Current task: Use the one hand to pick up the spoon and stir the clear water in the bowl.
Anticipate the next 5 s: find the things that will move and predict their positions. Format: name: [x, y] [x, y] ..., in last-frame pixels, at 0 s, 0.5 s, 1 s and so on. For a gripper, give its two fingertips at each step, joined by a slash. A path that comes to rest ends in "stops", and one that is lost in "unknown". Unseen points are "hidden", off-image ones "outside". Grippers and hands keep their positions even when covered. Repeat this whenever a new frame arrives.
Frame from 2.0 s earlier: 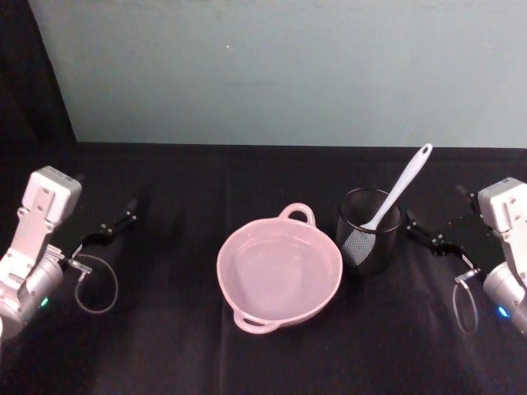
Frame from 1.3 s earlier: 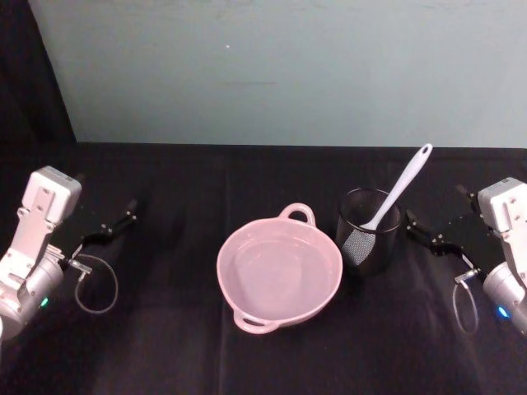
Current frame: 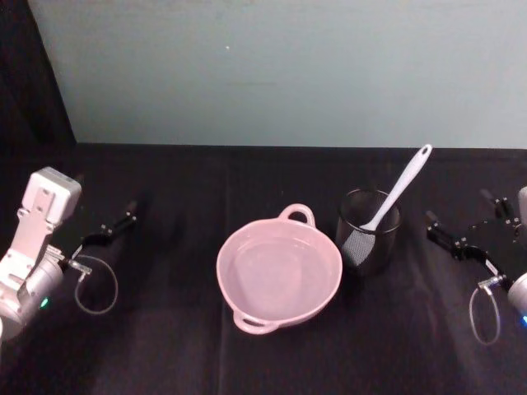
white silicone spatula: [386, 207] [386, 207] [386, 207] [386, 206] [385, 206] [384, 201] [382, 175] [382, 155] [383, 143] [383, 143] [360, 148]
robot's right gripper: [431, 219]/[482, 197] [411, 205]/[453, 202] [400, 174]/[422, 186] [396, 160]/[414, 172] [395, 163]/[405, 169] [400, 165]/[404, 165] [393, 137]/[398, 135] [383, 112]/[388, 108] [383, 106]/[389, 102] [383, 107]/[389, 103] [353, 114]/[358, 109]

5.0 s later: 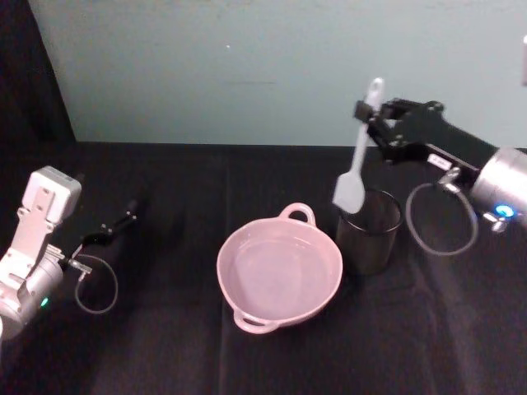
white silicone spatula: [360, 148] [282, 188] [279, 199] [276, 210] [284, 215] [307, 215] [266, 243] [271, 229] [276, 215] [295, 217] [273, 231]
robot's right gripper: [353, 114]/[358, 109] [273, 160]/[278, 154] [265, 207]/[270, 201] [248, 204]/[252, 198] [283, 185]/[288, 181] [300, 189]/[305, 184] [252, 221]/[257, 214] [233, 207]/[238, 201] [270, 184]/[275, 180] [298, 184]/[304, 180] [259, 208]/[264, 202]

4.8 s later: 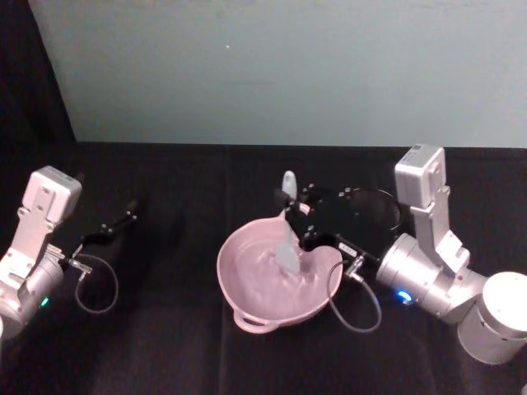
white silicone spatula: [288, 225] [249, 239] [265, 224] [305, 212] [282, 230] [270, 228] [261, 227] [259, 233] [257, 240] [258, 233] [277, 220]
robot's right gripper: [276, 199]/[281, 193] [239, 211]/[244, 206] [259, 192]/[264, 188] [299, 182]/[305, 178] [272, 204]/[277, 199] [236, 214]/[241, 208] [263, 191]/[268, 186] [303, 186]/[308, 182] [263, 213]/[268, 207] [236, 207]/[242, 202] [275, 187]/[280, 182]

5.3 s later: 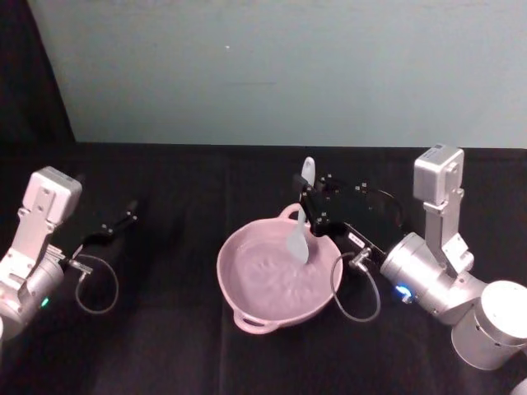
white silicone spatula: [302, 213] [278, 231] [245, 235] [261, 216] [305, 211] [280, 233] [287, 225] [294, 217] [290, 218] [270, 234] [241, 233]
robot's right gripper: [297, 182]/[302, 178] [267, 204]/[273, 199] [234, 206]/[239, 201] [251, 186]/[256, 181] [299, 182]/[305, 177] [269, 208]/[274, 202] [236, 207]/[241, 201] [265, 188]/[270, 184] [300, 182]/[306, 178] [259, 207]/[264, 201] [230, 204]/[235, 198]

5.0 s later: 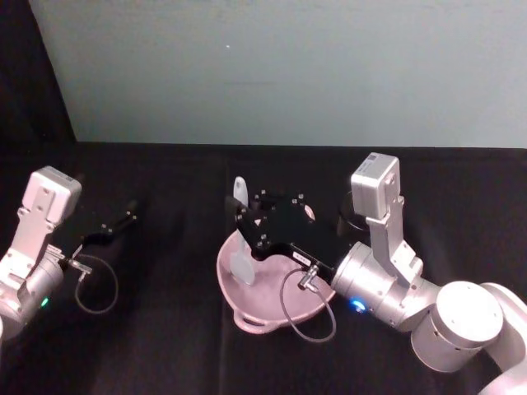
white silicone spatula: [241, 233] [264, 216] [294, 211] [280, 226] [257, 234] [278, 205] [310, 186] [343, 180] [377, 174] [378, 195] [377, 204]
robot's right gripper: [230, 204]/[235, 198] [251, 187]/[256, 182] [288, 180]/[294, 176] [275, 196]/[281, 191] [241, 208]/[246, 203] [262, 175]/[267, 170] [330, 129]/[336, 124] [382, 114]/[389, 110] [388, 132]/[395, 129] [382, 159]/[387, 157] [385, 166]/[390, 164]

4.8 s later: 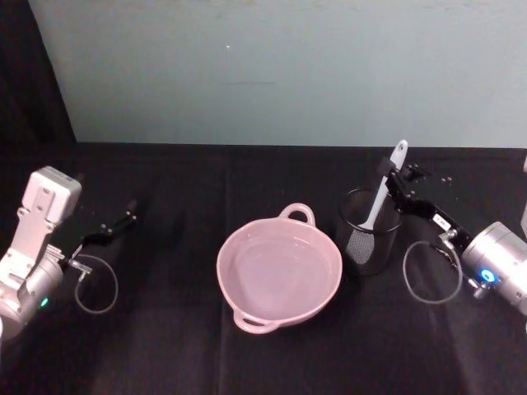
robot's right gripper: [384, 167]/[389, 165] [386, 167]/[391, 165] [382, 164]/[387, 162] [387, 166]/[391, 164] [389, 171]/[403, 168] [388, 182]/[417, 176] [411, 198]/[452, 184] [440, 194]/[490, 175] [438, 205]/[488, 185] [424, 226]/[470, 203] [425, 226]/[471, 203]

